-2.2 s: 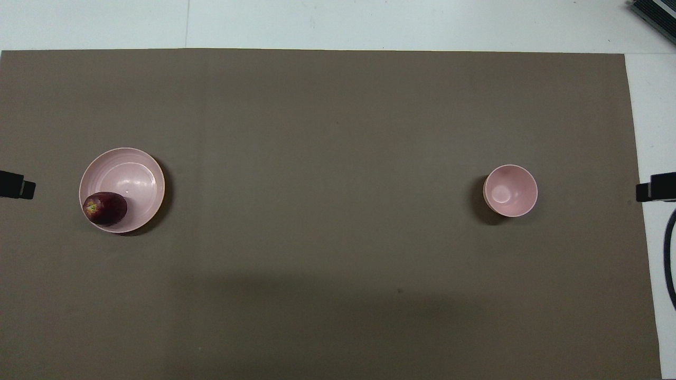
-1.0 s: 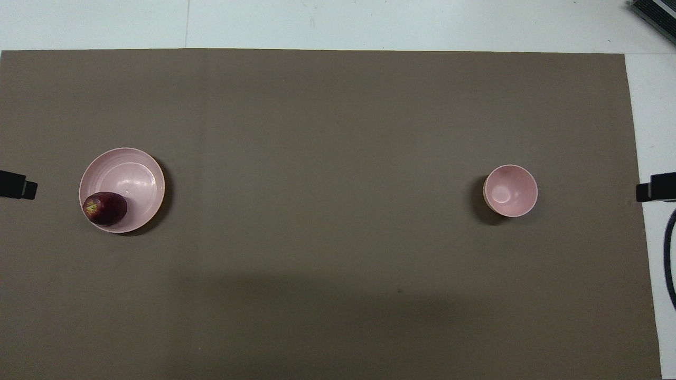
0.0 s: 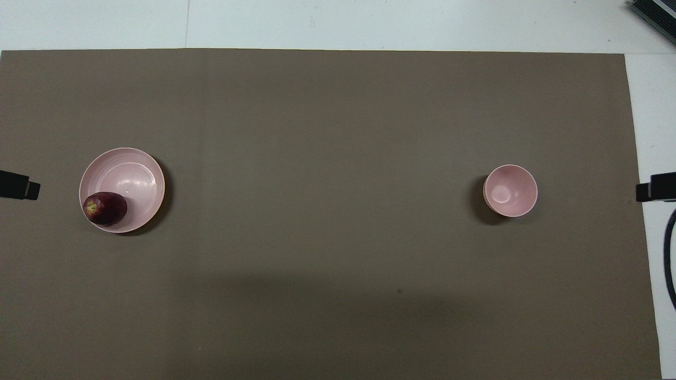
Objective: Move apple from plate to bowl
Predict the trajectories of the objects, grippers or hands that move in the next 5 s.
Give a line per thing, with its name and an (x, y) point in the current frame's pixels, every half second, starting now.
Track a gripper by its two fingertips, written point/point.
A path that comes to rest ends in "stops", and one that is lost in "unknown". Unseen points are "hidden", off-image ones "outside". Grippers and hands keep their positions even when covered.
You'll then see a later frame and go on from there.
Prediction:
left gripper: (40, 191)/(29, 187) (39, 192)/(29, 188) (49, 186)/(39, 183) (73, 189)/(68, 186) (85, 201)/(81, 199) (109, 200)/(106, 194) (114, 204)/(111, 197) (119, 210)/(116, 202) stops

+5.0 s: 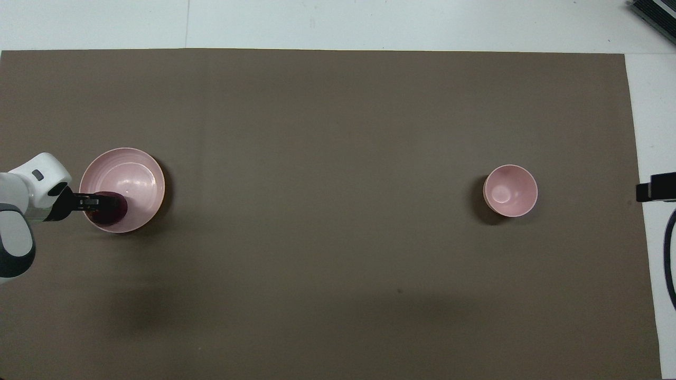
dark red apple: (105, 208) (107, 199) (143, 187) (203, 177) (232, 173) (288, 152) (297, 139) (311, 141) (312, 142) (315, 146) (320, 145)
left gripper: (119, 209)/(116, 203) (119, 198)/(114, 192) (153, 183)/(147, 179) (214, 174)/(209, 169) (241, 169)/(237, 164) (294, 148)/(292, 143) (301, 136)/(299, 130) (315, 139)/(313, 134) (317, 139)/(315, 134) (320, 141)/(319, 136) (323, 141)/(321, 136)
right gripper: (636, 193)/(651, 188) (624, 201)/(636, 197) (565, 193)/(564, 187) (477, 169)/(455, 156) (432, 162)/(405, 131) (372, 157)/(363, 102) (329, 164)/(320, 109) (320, 161)/(310, 106) (316, 163)/(306, 111) (311, 167)/(300, 123) (316, 165)/(305, 127)

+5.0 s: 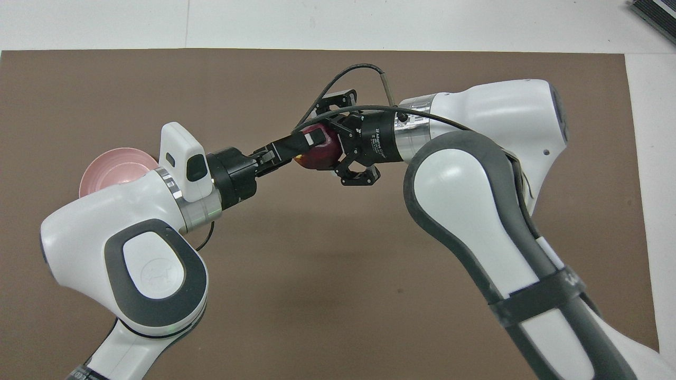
dark red apple: (319, 146) (332, 137) (361, 154) (395, 163) (466, 160) (504, 153) (508, 161) (512, 177) (510, 189) stops
left gripper: (324, 141)/(323, 136) (313, 129)/(296, 134) (304, 124)/(289, 129) (288, 122)/(275, 127) (263, 144)/(253, 146) (216, 175)/(212, 173) (199, 173)/(195, 171) (160, 167)/(156, 164) (114, 177)/(110, 175) (102, 186)/(98, 185) (99, 185)/(94, 184)
right gripper: (315, 166)/(304, 128) (327, 158)/(317, 119) (360, 170)/(345, 141) (398, 178)/(382, 152) (469, 173)/(454, 150) (507, 168)/(493, 145) (511, 175)/(498, 152) (515, 191)/(503, 167) (514, 203)/(501, 179) stops

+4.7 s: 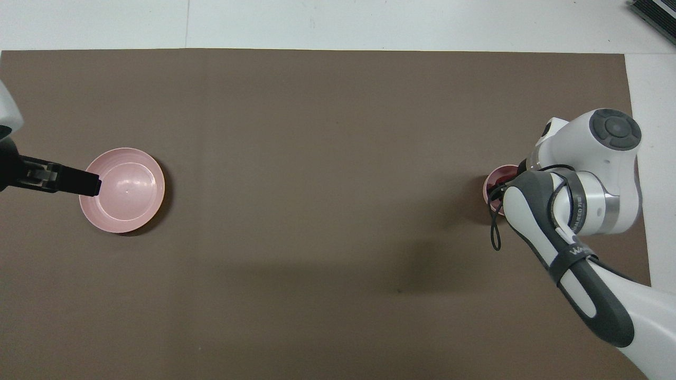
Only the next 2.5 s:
right gripper: (513, 207)/(500, 180) (514, 202)/(495, 178) (541, 184)/(525, 170) (569, 177)/(563, 170) (595, 191)/(601, 184) (613, 202)/(620, 195)

